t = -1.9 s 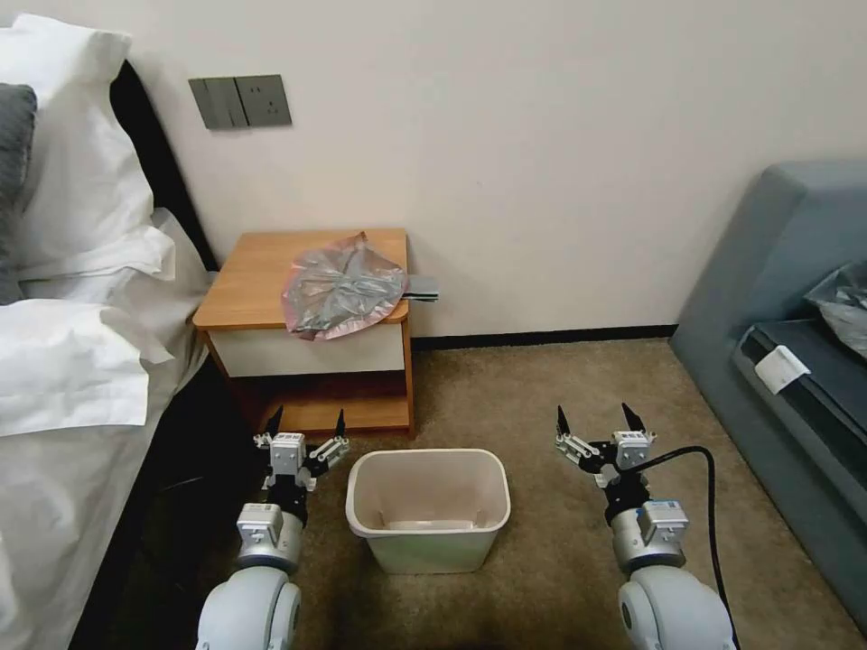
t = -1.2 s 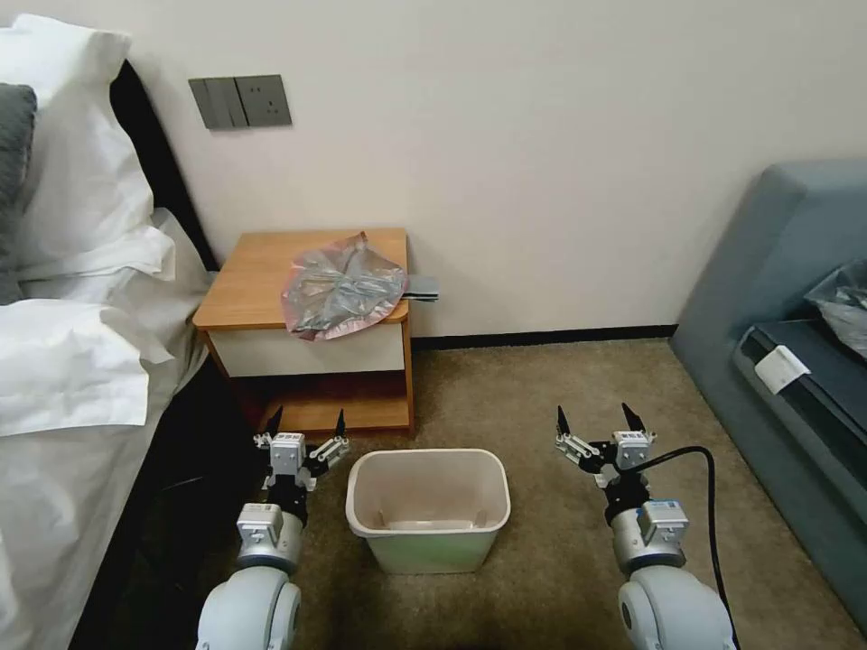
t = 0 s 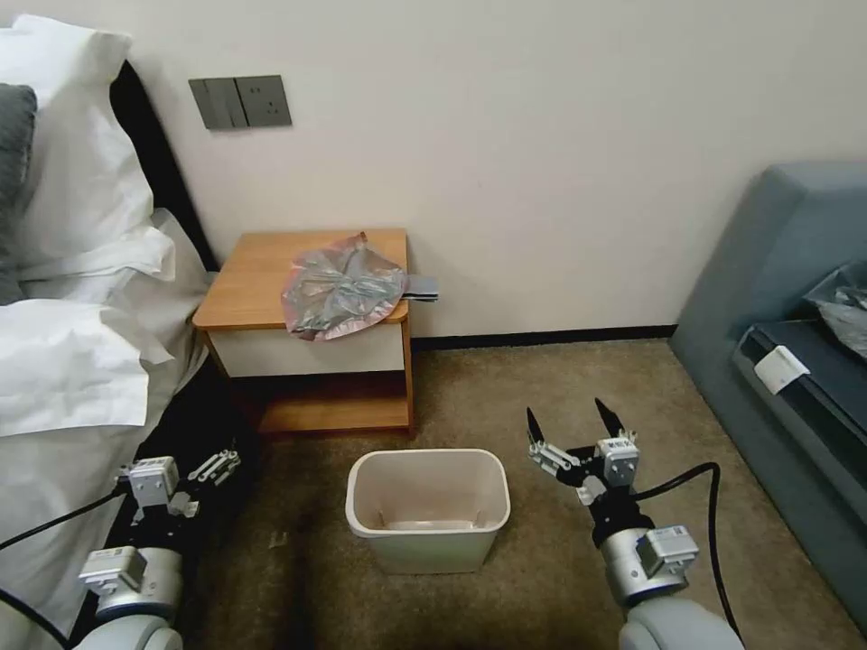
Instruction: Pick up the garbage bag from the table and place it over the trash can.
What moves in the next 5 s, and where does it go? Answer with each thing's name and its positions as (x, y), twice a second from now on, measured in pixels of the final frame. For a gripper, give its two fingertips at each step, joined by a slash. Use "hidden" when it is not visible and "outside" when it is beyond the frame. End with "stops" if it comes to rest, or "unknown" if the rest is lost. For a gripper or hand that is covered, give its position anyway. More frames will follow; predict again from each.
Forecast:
gray garbage bag with pink rim: (348, 287) (348, 287) (348, 287) (348, 287) (348, 287) (349, 287) (346, 307) (351, 387) (355, 453) (355, 489) (355, 504)
robot's left gripper: (157, 429)/(230, 420) (240, 422)/(305, 422) (237, 432)/(301, 430) (223, 435)/(287, 429) (213, 436)/(277, 428) (212, 437)/(276, 429) (204, 440)/(269, 431) (170, 414)/(240, 398) (171, 420)/(241, 403) (179, 424)/(247, 408) (189, 425)/(255, 410)
robot's right gripper: (596, 404)/(529, 413) (536, 326)/(483, 366) (462, 278)/(442, 324) (425, 264)/(415, 308) (425, 273)/(420, 298) (422, 285)/(421, 287) (428, 283)/(428, 283) (423, 363)/(423, 363) (430, 450)/(430, 450) (434, 464)/(431, 471) (467, 442)/(449, 481)

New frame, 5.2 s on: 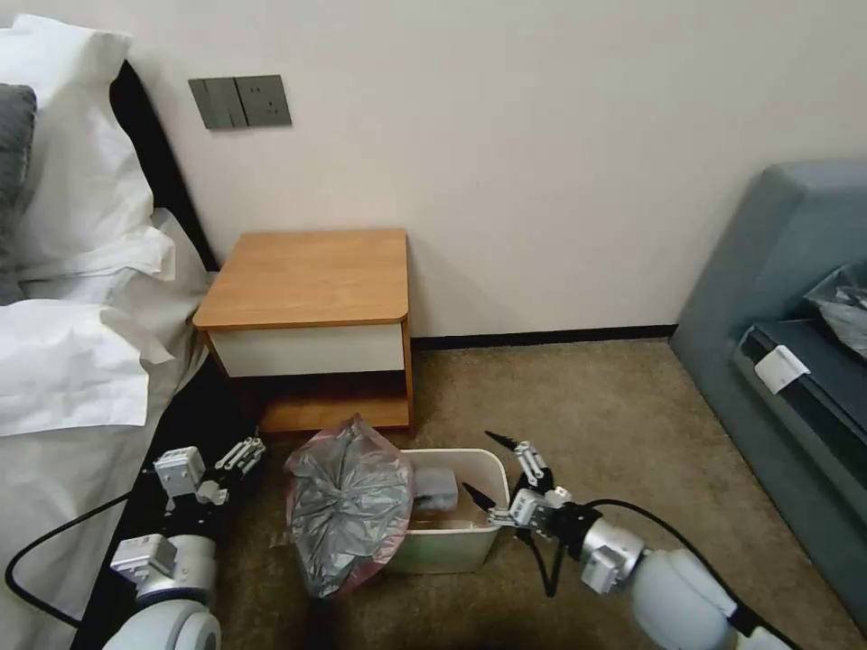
gray garbage bag with pink rim: (355, 504) (358, 501) (361, 501) (380, 498) (390, 494) (393, 491) (382, 490) (378, 492) (364, 489) (334, 455) (338, 456)
pale green trash can: (428, 511) (428, 511) (428, 511) (428, 511) (428, 511) (427, 511) (421, 512) (420, 508) (409, 496) (386, 453) (388, 455)
robot's left gripper: (186, 422)/(253, 408) (220, 418)/(283, 409) (295, 473)/(355, 470) (306, 491)/(361, 485) (323, 482)/(364, 478) (331, 493)/(377, 485) (331, 490)/(367, 483) (352, 491)/(359, 490) (336, 481)/(340, 481) (297, 425)/(302, 424) (303, 429)/(308, 429)
robot's right gripper: (492, 435)/(468, 487) (553, 387)/(518, 444) (555, 390)/(512, 442) (554, 396)/(511, 448) (553, 399)/(511, 451) (548, 406)/(506, 459) (546, 408)/(504, 461) (546, 406)/(504, 460) (541, 399)/(494, 453) (500, 379)/(434, 425) (443, 398)/(389, 458)

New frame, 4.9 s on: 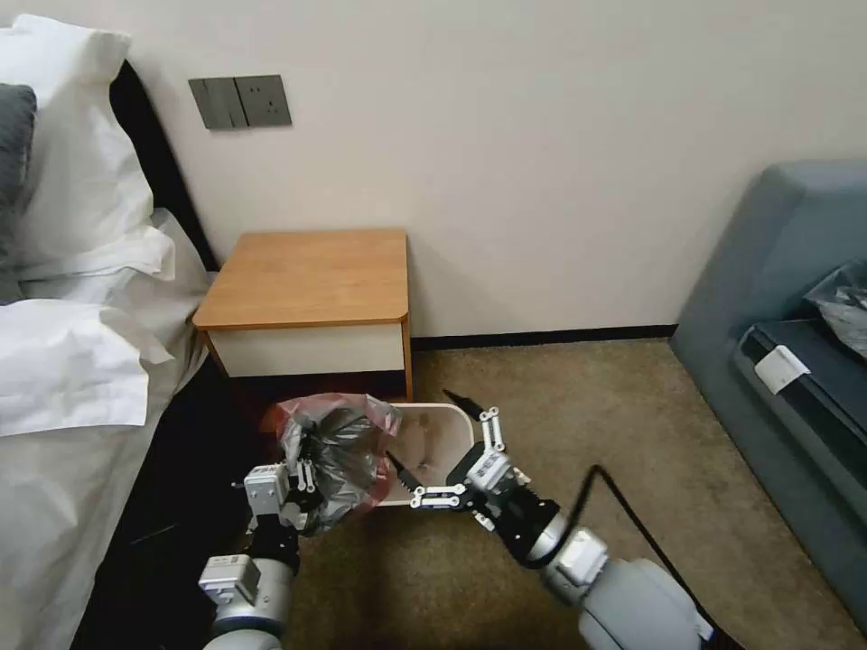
gray garbage bag with pink rim: (337, 456) (340, 456) (336, 454) (342, 454) (348, 455) (370, 441) (366, 428) (331, 409) stops
pale green trash can: (387, 455) (390, 455) (383, 451) (388, 457) (393, 463) (402, 470) (392, 437) (356, 426) stops
robot's left gripper: (301, 429)/(306, 428) (305, 430)/(310, 430) (300, 428)/(305, 427) (299, 427)/(304, 426) (309, 432)/(314, 432) (319, 419)/(324, 419) (300, 401)/(305, 402) (259, 401)/(264, 401) stops
robot's right gripper: (449, 393)/(391, 453) (414, 400)/(365, 455) (394, 401)/(367, 430) (381, 414)/(380, 416) (390, 385)/(389, 385) (422, 357)/(422, 357) (467, 351)/(461, 359) (493, 341)/(449, 367) (418, 425)/(359, 442) (389, 423)/(337, 439) (368, 419)/(347, 427)

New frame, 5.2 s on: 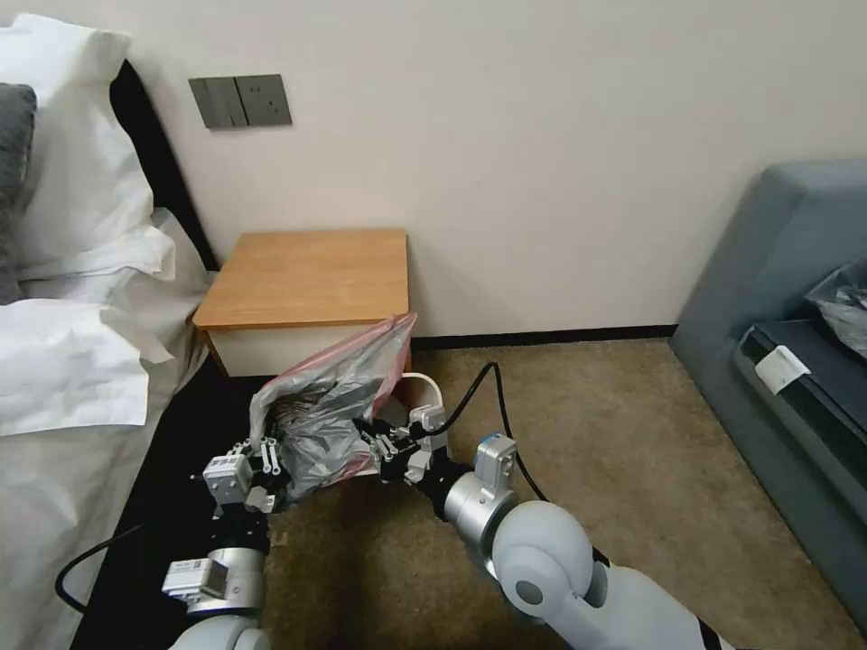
gray garbage bag with pink rim: (329, 408) (328, 406) (329, 410) (329, 409) (331, 408) (336, 418) (341, 427) stops
pale green trash can: (355, 425) (351, 421) (336, 415) (329, 404) (330, 400) (335, 409) (340, 418) stops
robot's left gripper: (264, 403)/(269, 403) (259, 400)/(264, 400) (243, 393)/(248, 392) (227, 382)/(232, 380) (226, 389)/(230, 387) (237, 393)/(241, 391) (248, 396)/(253, 395) stops
robot's right gripper: (364, 421)/(354, 424) (361, 424)/(360, 424) (389, 458)/(389, 458) (420, 466)/(419, 466) (450, 456)/(438, 466) (487, 369)/(440, 403) (464, 375)/(409, 408) (442, 381)/(415, 397) (431, 389)/(429, 390) (437, 384)/(434, 386) (450, 381)/(418, 402)

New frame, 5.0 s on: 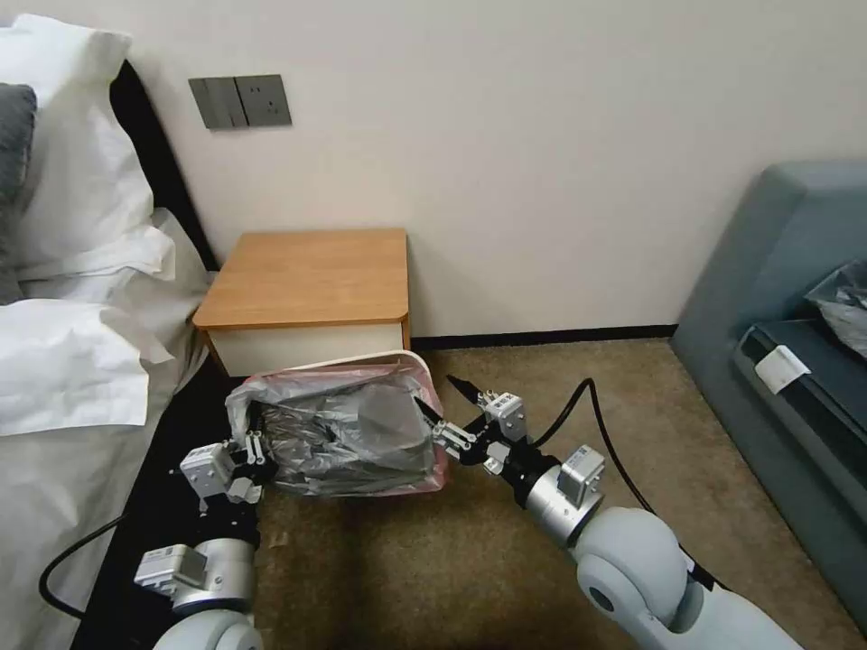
gray garbage bag with pink rim: (340, 428) (339, 427) (340, 425) (343, 431) (345, 434) (347, 436) (348, 438) (349, 439) (354, 433) (361, 424) (352, 420)
pale green trash can: (340, 422) (339, 421) (339, 420) (343, 424) (346, 427) (348, 429) (349, 431) (349, 431) (354, 430) (361, 427) (351, 422)
robot's right gripper: (450, 381)/(418, 402) (445, 391)/(405, 416) (428, 400)/(418, 406) (410, 370)/(393, 389) (420, 367)/(397, 398) (421, 369)/(403, 395) (419, 373)/(404, 395) (415, 387)/(415, 387) (415, 374)/(415, 374) (436, 342)/(436, 342) (454, 337)/(453, 338)

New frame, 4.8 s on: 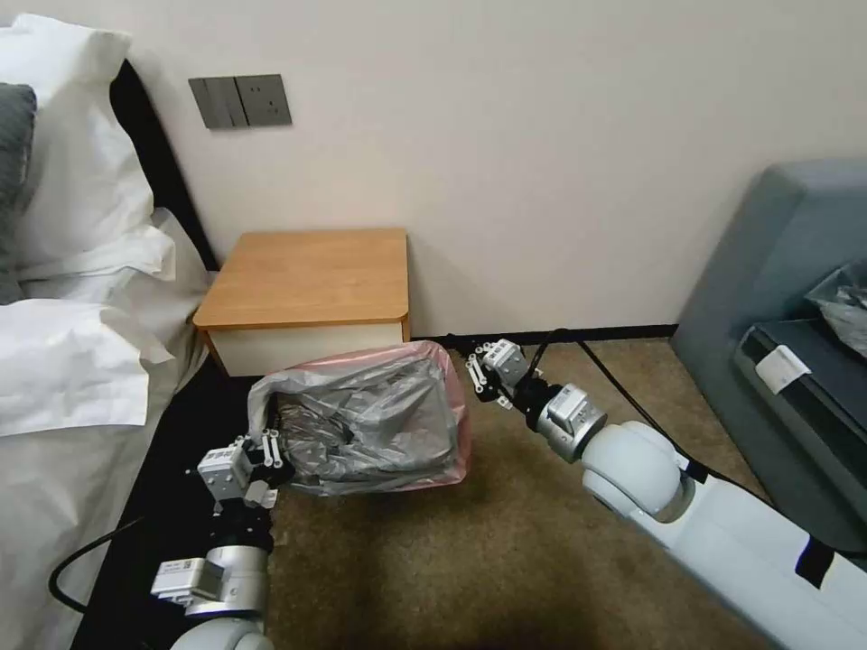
gray garbage bag with pink rim: (363, 421) (344, 418) (341, 414) (345, 413) (349, 412) (349, 403) (349, 392) (348, 383) (342, 384) stops
pale green trash can: (362, 424) (342, 419) (339, 415) (342, 414) (346, 413) (346, 405) (346, 395) (344, 386) (339, 387) stops
robot's left gripper: (268, 394)/(273, 393) (251, 396)/(255, 395) (246, 392)/(250, 391) (246, 391)/(251, 390) (250, 397)/(255, 395) (268, 388)/(272, 387) (276, 386)/(280, 385) (252, 381)/(256, 379) (247, 390)/(251, 388) stops
robot's right gripper: (449, 338)/(449, 338) (451, 352)/(432, 363) (449, 365)/(422, 380) (434, 371)/(434, 371) (449, 353)/(449, 353) (458, 352)/(458, 353) (470, 352)/(470, 352) (503, 350)/(471, 355) (501, 383)/(460, 376) (481, 401)/(441, 394) (462, 392)/(444, 389)

